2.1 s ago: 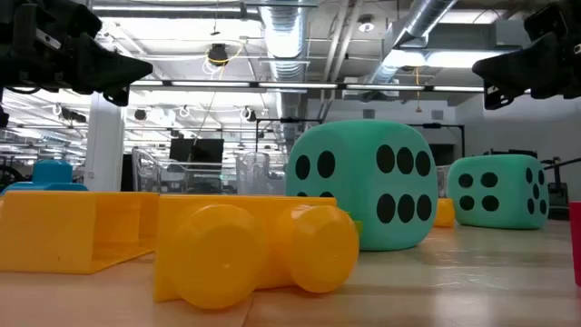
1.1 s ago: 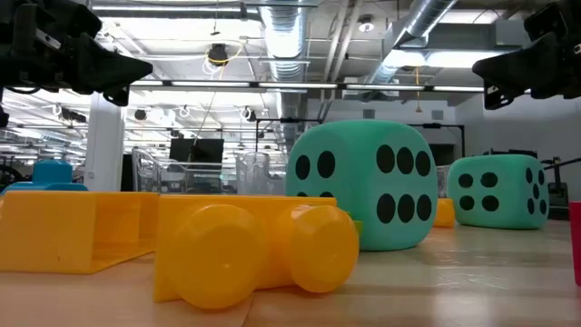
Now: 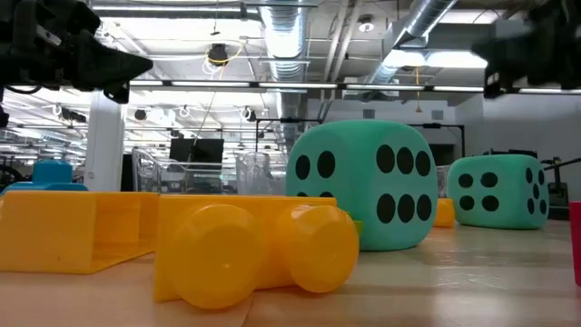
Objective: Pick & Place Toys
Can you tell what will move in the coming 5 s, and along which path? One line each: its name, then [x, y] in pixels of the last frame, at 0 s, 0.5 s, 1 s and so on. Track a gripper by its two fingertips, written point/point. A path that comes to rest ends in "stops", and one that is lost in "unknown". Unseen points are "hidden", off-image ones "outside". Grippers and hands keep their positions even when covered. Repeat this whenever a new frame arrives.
green foam die: [497, 192] [497, 192] [497, 192] [497, 192] [497, 192] [497, 192] [497, 192] [496, 191] [492, 188] [487, 186] [487, 185]
robot's left gripper: [153, 62]/[153, 62] outside outside outside outside outside outside outside outside outside outside
robot's right gripper: [471, 37]/[471, 37] outside outside/[462, 2] outside/[431, 11] [457, 54]/[480, 75] [459, 82]/[495, 94] [463, 110]/[495, 107] [474, 144]/[508, 145] [470, 162]/[504, 169] [468, 166]/[498, 171] [463, 150]/[490, 158]

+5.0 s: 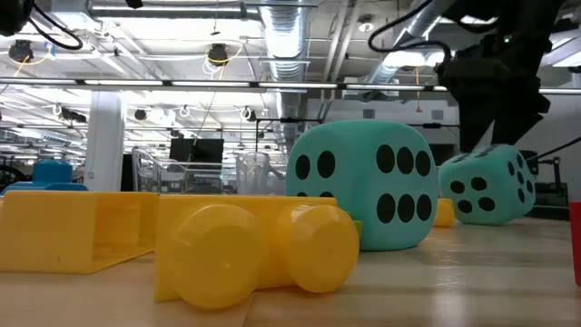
robot's right gripper: [463, 150]/[490, 158] [455, 145]/[479, 146] [461, 130]/[508, 141] [439, 156]/[494, 161] [452, 155]/[512, 156] [452, 160]/[512, 160] [454, 160]/[515, 159] [455, 167]/[515, 167] [454, 169]/[515, 170] [455, 169]/[516, 171] [460, 167]/[511, 168]

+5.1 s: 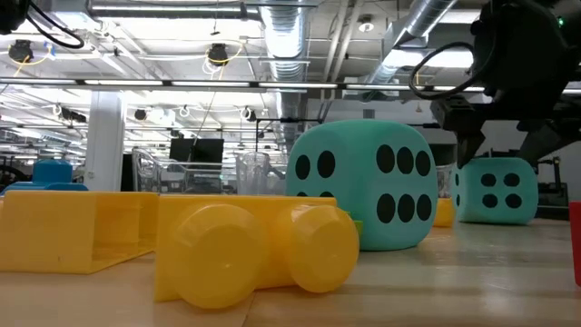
green foam die: [495, 191] [457, 131] [436, 112] [423, 123] [424, 162] [432, 175] [437, 187] [419, 191] stops
robot's right gripper: [459, 162]/[510, 163] [427, 104]/[470, 105] [412, 91]/[448, 91] [405, 113]/[436, 109] [405, 151]/[435, 149] [394, 149]/[427, 147] [396, 150]/[431, 148] [396, 132]/[430, 131] [386, 39]/[402, 66] outside/[403, 5] outside/[403, 6]

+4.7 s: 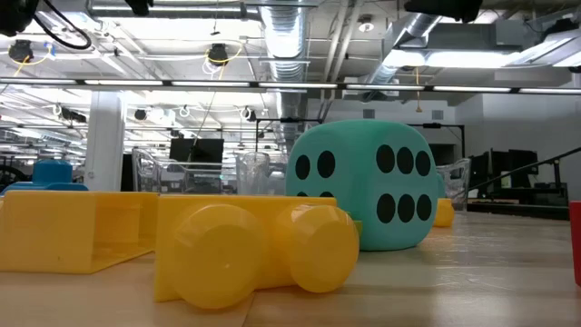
green foam die: [361, 185] [361, 185] [361, 185] [361, 185] [361, 185] [363, 185] [367, 184] [369, 184] [336, 185] stops
robot's left gripper: outside outside outside outside [338, 97]/[406, 66] [336, 135]/[401, 113] [344, 136]/[406, 120] [338, 139]/[382, 137] [322, 106]/[361, 96] [326, 122]/[372, 115] [317, 143]/[361, 135]
robot's right gripper: outside/[405, 8] outside/[401, 5] outside outside outside outside stops

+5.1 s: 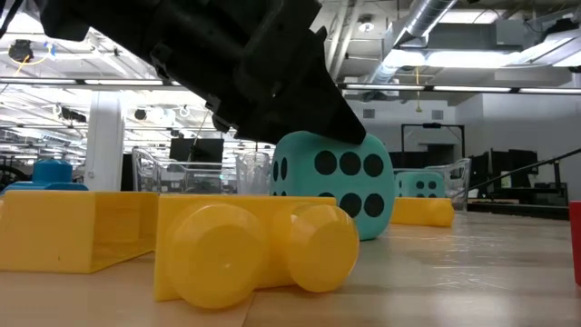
green foam die: [332, 186] [335, 187] [332, 185] [337, 102] [343, 34] [346, 13] [343, 0] [333, 0] [328, 0] stops
robot's left gripper: [316, 145]/[360, 136] [318, 153]/[361, 143] [309, 172]/[346, 168] [318, 128]/[351, 104] [327, 51]/outside [335, 22]/outside outside outside outside outside outside

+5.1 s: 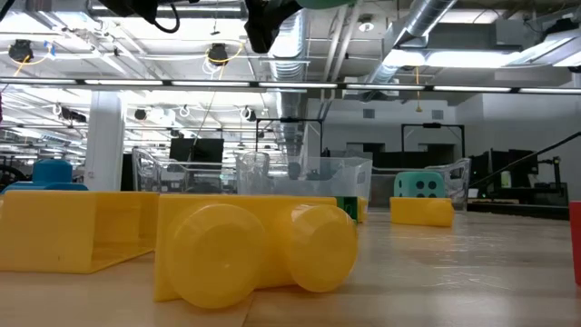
green foam die: [327, 0] [328, 0] [330, 0] [364, 47] [378, 112] [379, 135] [379, 160] [370, 184] [379, 190] stops
robot's left gripper: outside outside outside outside outside outside outside outside [243, 3]/outside outside outside
robot's right gripper: outside outside outside [364, 33]/[371, 31] [365, 104]/[381, 102] [365, 120]/[388, 124] [361, 146]/[388, 149] [355, 145]/[388, 147] [340, 123]/[370, 127] outside/[370, 28] outside

